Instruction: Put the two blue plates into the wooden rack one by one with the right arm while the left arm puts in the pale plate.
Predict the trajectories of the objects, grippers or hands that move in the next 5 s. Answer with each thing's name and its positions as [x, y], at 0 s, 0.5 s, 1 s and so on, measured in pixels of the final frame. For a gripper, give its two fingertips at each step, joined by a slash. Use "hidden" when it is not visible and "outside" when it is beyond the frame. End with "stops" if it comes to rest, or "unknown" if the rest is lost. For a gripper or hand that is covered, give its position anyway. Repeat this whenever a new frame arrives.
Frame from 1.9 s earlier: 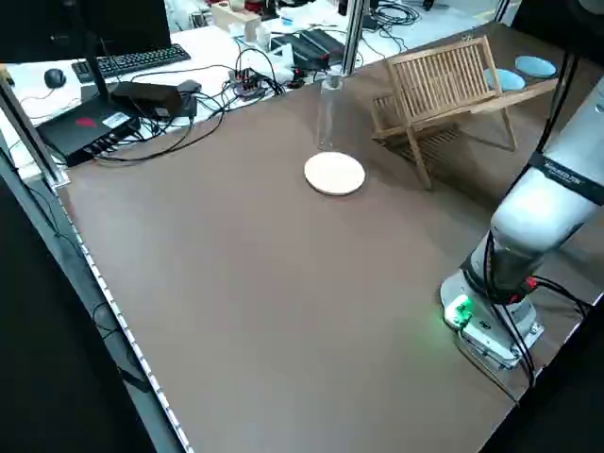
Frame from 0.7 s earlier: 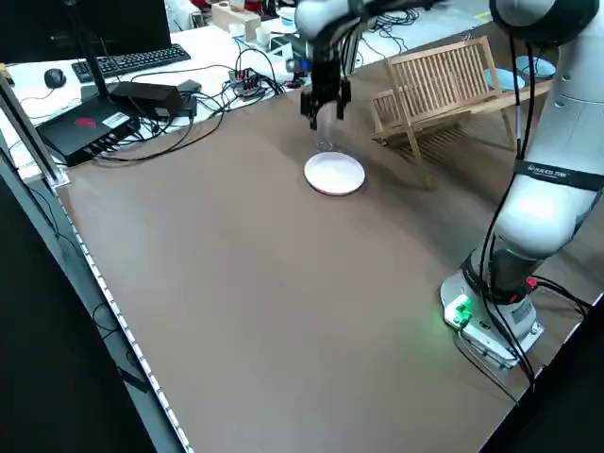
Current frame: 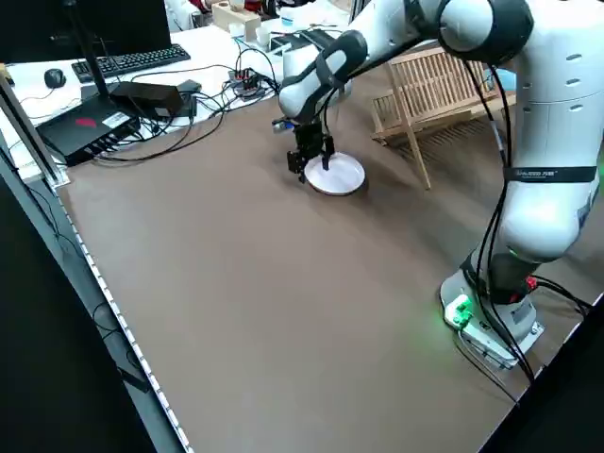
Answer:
pale plate: [334, 174] [334, 174] [334, 174] [350, 157] [368, 137] [389, 120] [419, 109] [449, 98] [454, 101] [452, 107] [451, 110]
blue plate: [503, 79] [506, 80] [509, 80] [523, 69] [539, 56] [550, 48] [541, 54] [532, 61] [525, 67] [518, 74] [512, 81]
left gripper: [302, 182]/[327, 170] [306, 186]/[322, 177] [311, 189]/[317, 184] [324, 169]/[329, 165] [339, 146]/[343, 142] [358, 125]/[361, 122] [390, 115]/[394, 111] [422, 105]/[426, 101] [432, 105]/[436, 100] [436, 107]/[441, 102] [424, 105]/[433, 98]
right gripper: [519, 76]/[536, 68] [521, 77]/[532, 71] [523, 78]/[528, 75] [536, 67]/[540, 64] [551, 55]/[555, 52] [561, 45]/[564, 42] [552, 50]/[555, 47] [543, 55]/[546, 52] [536, 60]/[540, 57] [531, 65]/[535, 61] [525, 67]/[534, 65]

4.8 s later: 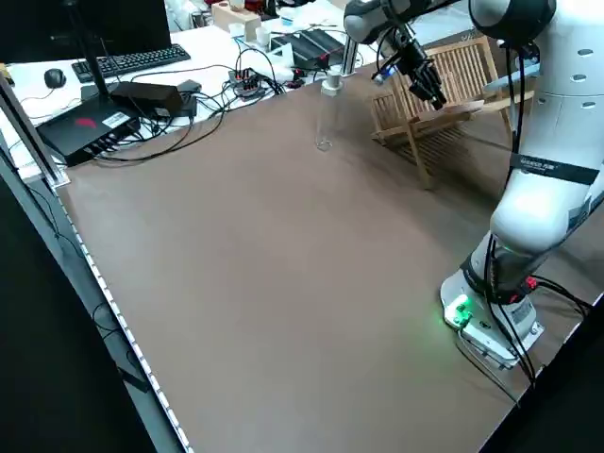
blue plate: [514, 77] [507, 86] stops
left gripper: [438, 109]/[444, 103] [404, 99]/[417, 90] [368, 72]/[390, 62] [333, 38]/[364, 28] [334, 28]/[365, 21] [335, 21]/[366, 16] [337, 22]/[369, 16] stops
right gripper: [528, 68]/[532, 64] [522, 67]/[536, 66] outside outside outside outside outside outside [547, 59]/[565, 61] [548, 62]/[560, 62] [548, 65]/[555, 64]

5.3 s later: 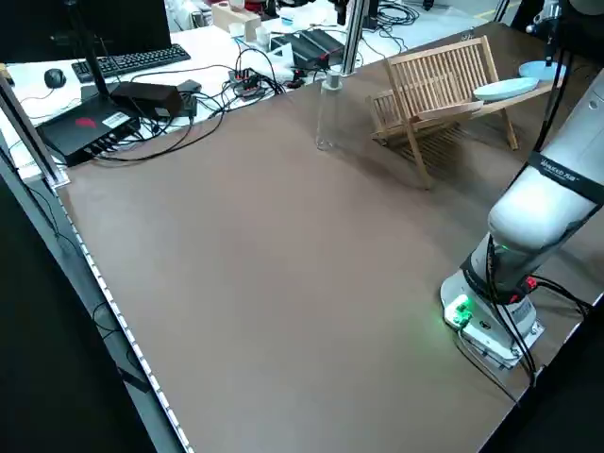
blue plate: [542, 71] [555, 51] [558, 40] [548, 40] [534, 50] [517, 67] [505, 82] stops
right gripper: [548, 66]/[552, 64] [561, 45]/[564, 43] [565, 33]/[569, 30] [558, 33]/[561, 30] [544, 42]/[548, 39] [532, 56]/[537, 52] [531, 63]/[540, 57] [525, 51]/[537, 47] [520, 39]/[533, 37] outside outside

